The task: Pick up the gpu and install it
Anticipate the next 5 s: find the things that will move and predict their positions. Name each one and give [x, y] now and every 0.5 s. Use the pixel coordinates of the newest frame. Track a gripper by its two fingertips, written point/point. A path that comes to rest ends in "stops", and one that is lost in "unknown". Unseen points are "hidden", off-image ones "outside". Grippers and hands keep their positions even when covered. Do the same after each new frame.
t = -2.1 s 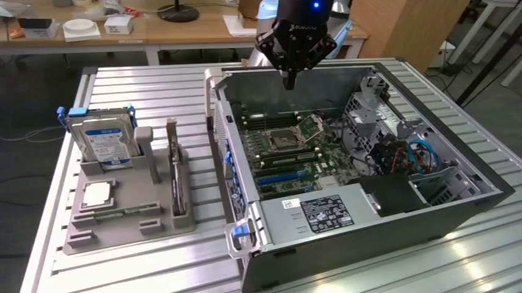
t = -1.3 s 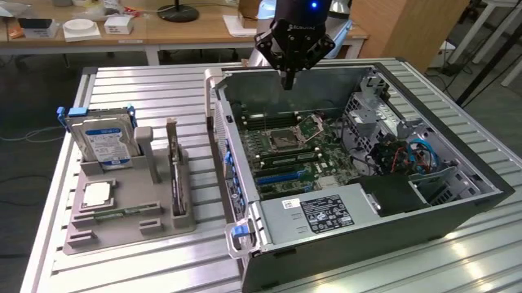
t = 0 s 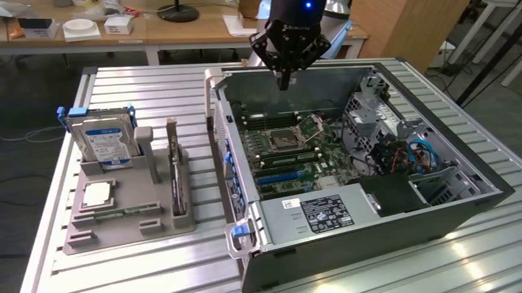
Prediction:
gripper: [281, 87]/[281, 87] [280, 87]/[280, 87] [279, 87]/[278, 87] [274, 88]/[274, 88] [268, 88]/[268, 88] [262, 89]/[262, 89] [256, 90]/[256, 90] [251, 90]/[250, 90] [244, 91]/[244, 91] [237, 92]/[237, 92] [230, 93]/[230, 93]

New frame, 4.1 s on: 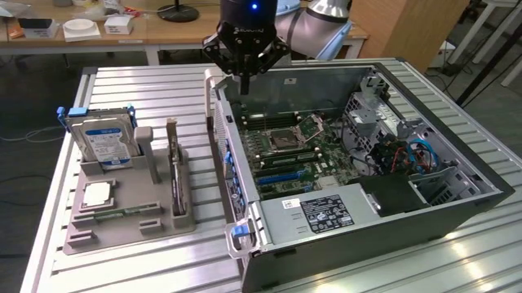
gripper: [243, 91]/[242, 91] [236, 92]/[235, 92] [229, 93]/[229, 93] [222, 94]/[222, 94] [214, 95]/[214, 95] [207, 96]/[206, 96] [198, 97]/[198, 97] [190, 98]/[190, 98] [183, 98]/[182, 98] [175, 99]/[175, 99] [168, 100]/[167, 100]

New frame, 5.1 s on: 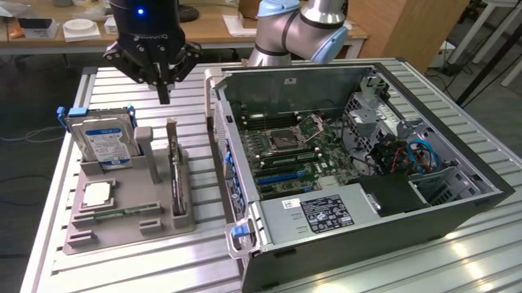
gripper: [166, 100]/[166, 100] [162, 101]/[162, 101] [162, 101]/[162, 101] [162, 101]/[162, 101] [163, 101]/[160, 101] [170, 101]/[154, 102] [172, 100]/[151, 101] [172, 101]/[151, 102] [173, 102]/[151, 103] stops

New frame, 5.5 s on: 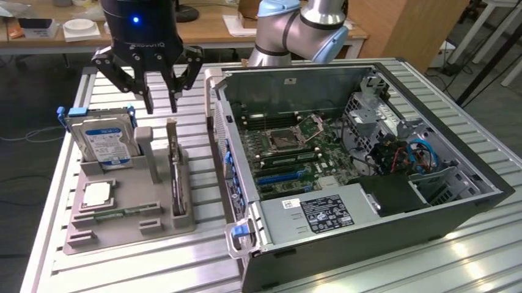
gripper: [173, 108]/[151, 109] [174, 112]/[152, 113] [174, 117]/[152, 118] [175, 120]/[153, 122] [175, 123]/[154, 125] [176, 126]/[155, 128] [176, 129]/[155, 131] [176, 134]/[155, 136] [176, 138]/[156, 140] [177, 141]/[156, 143] [177, 144]/[157, 146]

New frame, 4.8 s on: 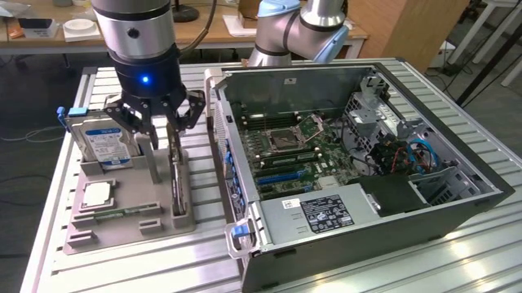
gripper: [177, 143]/[157, 145] [177, 146]/[157, 148] [178, 149]/[158, 152] [178, 152]/[158, 155] [179, 154]/[159, 157] [179, 155]/[159, 158] [179, 157]/[160, 160] [180, 160]/[161, 163] [180, 162]/[161, 166] [181, 165]/[162, 168] [182, 168]/[163, 172]

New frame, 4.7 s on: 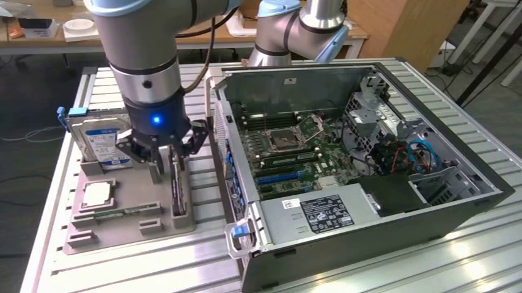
gripper: [181, 166]/[162, 170] [182, 169]/[163, 173] [182, 173]/[164, 176] [183, 176]/[165, 179] [183, 178]/[166, 181] [183, 179]/[166, 182] [183, 179]/[166, 182] [182, 179]/[169, 182] stops

